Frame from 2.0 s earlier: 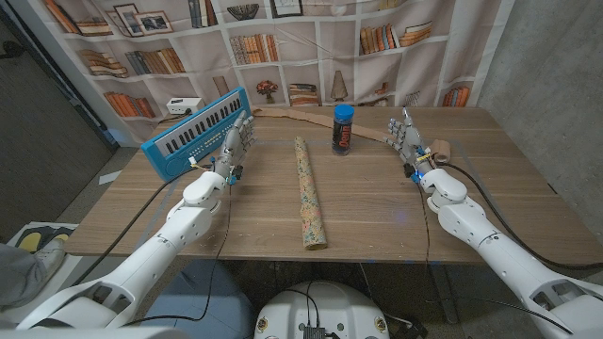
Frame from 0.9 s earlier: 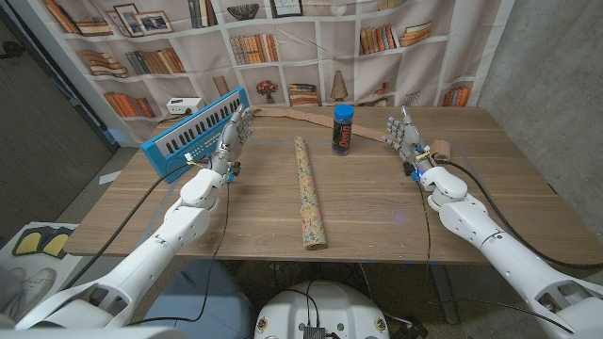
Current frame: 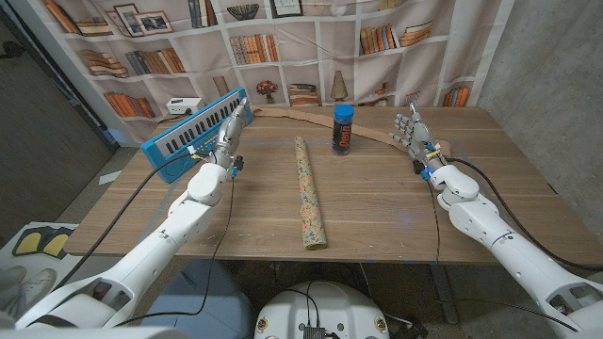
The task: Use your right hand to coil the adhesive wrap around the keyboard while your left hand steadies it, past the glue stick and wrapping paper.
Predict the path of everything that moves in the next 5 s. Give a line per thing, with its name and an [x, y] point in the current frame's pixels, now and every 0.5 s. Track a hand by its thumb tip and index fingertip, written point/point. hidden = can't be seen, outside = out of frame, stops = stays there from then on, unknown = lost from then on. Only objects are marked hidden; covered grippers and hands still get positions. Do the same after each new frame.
left hand: [246, 98]/[244, 102] [247, 93]/[238, 95] [245, 92]/[235, 89] [244, 90]/[231, 83] [242, 88]/[226, 77] [240, 84]/[218, 73] [236, 83]/[210, 70] [231, 86]/[201, 71] [228, 91]/[198, 76] [220, 102]/[196, 83] [213, 108]/[189, 86]

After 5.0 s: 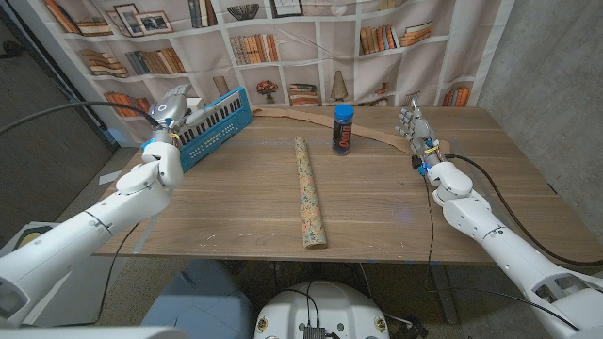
left hand: [213, 108]/[189, 86] [207, 112]/[183, 89] [205, 116]/[179, 92] [203, 120]/[176, 98] [200, 124]/[171, 102] [197, 129]/[167, 109] [196, 131]/[164, 113] [195, 132]/[163, 115] [194, 133]/[162, 118] [196, 137]/[165, 125] [192, 150]/[173, 132]

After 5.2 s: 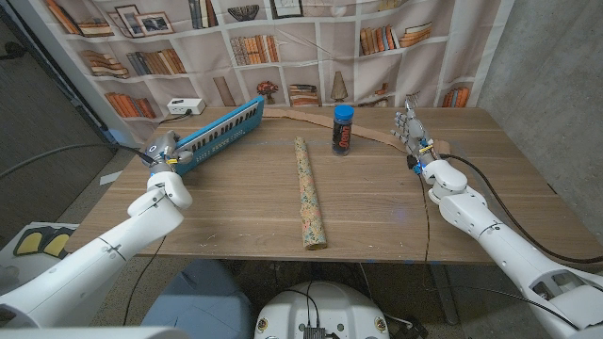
blue toy keyboard: [210, 137] [228, 142] [240, 143] [240, 133] [240, 123] [240, 115] [241, 106] [242, 104] [244, 102] stops
left hand: [190, 154]/[176, 135] [200, 158]/[190, 140] [208, 159]/[200, 142] [209, 153]/[201, 136] [208, 146]/[199, 129] [208, 139]/[199, 121] [207, 133]/[199, 114] [209, 129]/[200, 110] [210, 128]/[202, 108] stops
right hand: [407, 101]/[397, 114] [410, 102]/[400, 115] [412, 103]/[403, 116] [414, 104]/[404, 117] [414, 103]/[405, 117] [414, 102]/[406, 114] [415, 101]/[407, 112] [412, 101]/[409, 107] [411, 101]/[412, 103] [412, 102]/[418, 101] [414, 103]/[423, 101]

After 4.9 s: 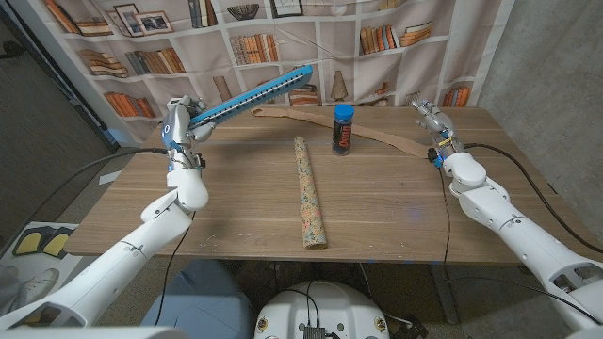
right hand: [413, 103]/[421, 101] [416, 103]/[427, 101] [418, 104]/[431, 100] [419, 106]/[433, 100] [419, 109]/[433, 102] [419, 116]/[434, 104] [421, 123]/[435, 107] [422, 129]/[435, 109] [424, 136]/[435, 114] [427, 142]/[437, 117] [429, 147]/[438, 120]

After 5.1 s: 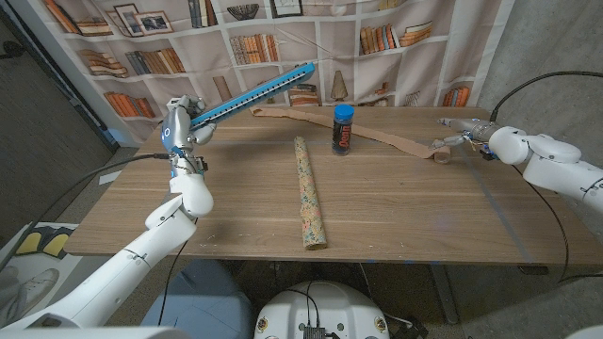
right hand: [430, 148]/[438, 121] [432, 153]/[439, 123] [434, 156]/[441, 127] [435, 158]/[440, 130] [435, 159]/[439, 134] stops

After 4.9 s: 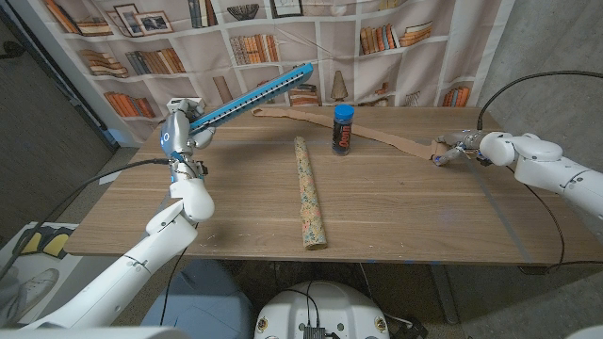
blue toy keyboard: [246, 102] [247, 100] [248, 100] [250, 100] [256, 101] [262, 101] [267, 103] [272, 105] [277, 107] [283, 110] [288, 111]
tan adhesive wrap: [363, 132] [363, 132] [363, 132] [361, 130] [360, 129] [359, 127] [357, 125] [354, 123] [351, 122] [348, 120] [347, 119]
left hand: [213, 129]/[204, 110] [214, 128]/[204, 109] [215, 128]/[204, 108] [217, 128]/[206, 109] [222, 129]/[212, 110] [228, 129]/[217, 110] [232, 130]/[222, 111] [234, 132]/[225, 112] [239, 132]/[230, 113] [245, 133]/[236, 115] [250, 135]/[241, 116]
right hand: [433, 159]/[436, 138] [432, 150]/[437, 129] [432, 137]/[439, 116] [431, 123]/[439, 101] [427, 110]/[436, 88] [422, 97]/[432, 75] [415, 84]/[426, 61] [406, 71]/[416, 46] [393, 62]/[403, 37] [383, 58]/[391, 32] [379, 57]/[386, 30]

